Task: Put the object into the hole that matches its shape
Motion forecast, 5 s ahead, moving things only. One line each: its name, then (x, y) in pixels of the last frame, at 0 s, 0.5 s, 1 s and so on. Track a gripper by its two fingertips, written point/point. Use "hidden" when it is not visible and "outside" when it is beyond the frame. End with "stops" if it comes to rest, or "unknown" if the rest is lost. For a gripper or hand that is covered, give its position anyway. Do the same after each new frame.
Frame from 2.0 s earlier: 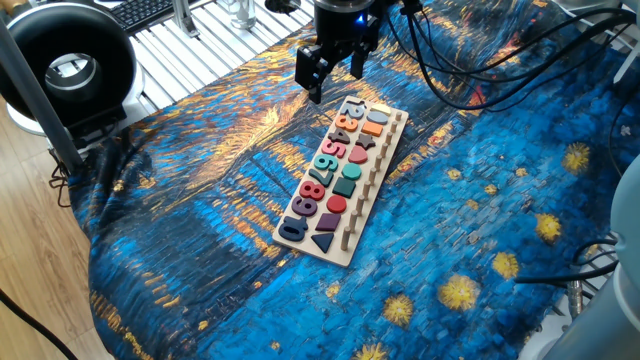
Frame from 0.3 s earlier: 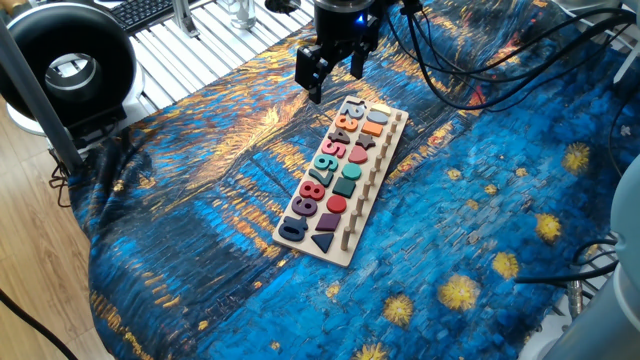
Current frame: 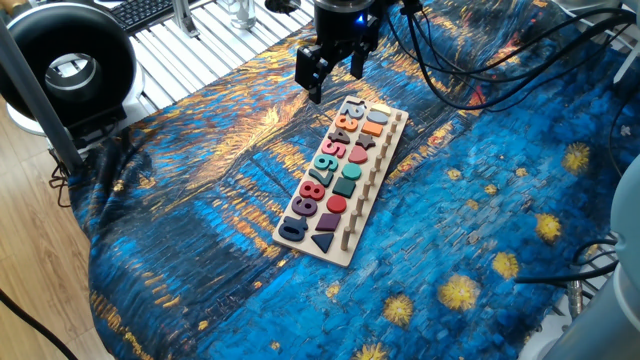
gripper: (318, 101)/(356, 79) (318, 101)/(356, 79) (330, 97)/(344, 89) (335, 93)/(335, 93) (334, 92)/(334, 92) (334, 92)/(334, 92) (337, 94)/(337, 94) (342, 94)/(342, 94) (349, 97)/(350, 95) (350, 98)/(354, 94) (348, 93)/(352, 87)

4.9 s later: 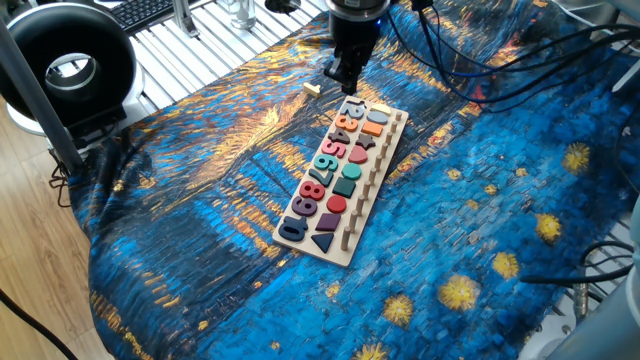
gripper: (348, 95)/(352, 91) (343, 89)/(348, 81) (334, 94)/(338, 84) (337, 100)/(341, 89) (336, 100)/(341, 90) (330, 106)/(338, 92) (321, 101)/(329, 88) (304, 95)/(311, 84) (298, 95)/(308, 83) (301, 92)/(310, 80) (303, 89)/(310, 80)

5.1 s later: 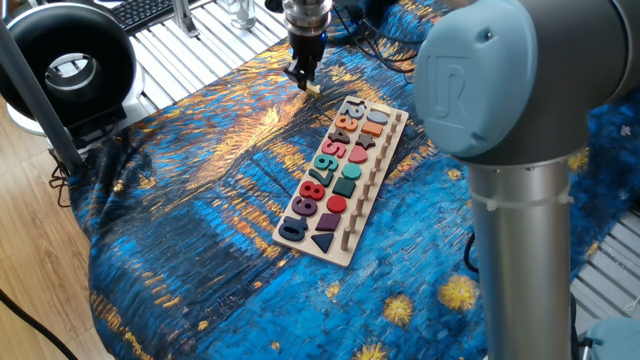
pale yellow number 1 piece: (312, 90) (312, 90) (312, 90) (314, 89) (323, 85) (340, 86) (354, 96) stops
gripper: (302, 89)/(310, 80) (302, 90)/(310, 82) (305, 91)/(310, 86) (309, 89)/(310, 88) (319, 85)/(319, 85) (335, 86)/(335, 86) (348, 94)/(348, 94) (352, 100)/(353, 99) (352, 101)/(352, 101) (349, 103)/(351, 99) (347, 103)/(351, 96)

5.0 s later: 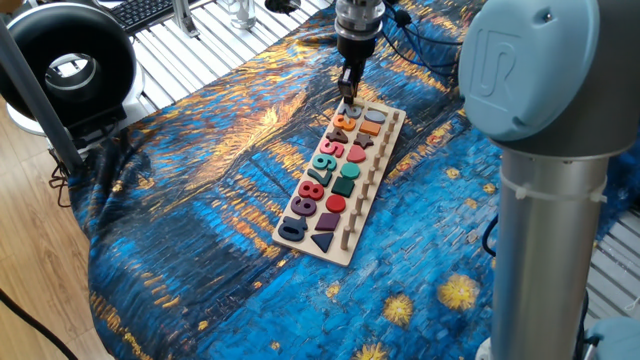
gripper: (347, 104)/(351, 97) (347, 104)/(351, 96) (348, 103)/(353, 95) (349, 94)/(350, 94) (333, 87)/(334, 87) (318, 83)/(318, 82) (319, 83)/(319, 82) (315, 85)/(315, 85) (313, 81)/(314, 80) (310, 80)/(311, 80) (308, 77)/(309, 77)

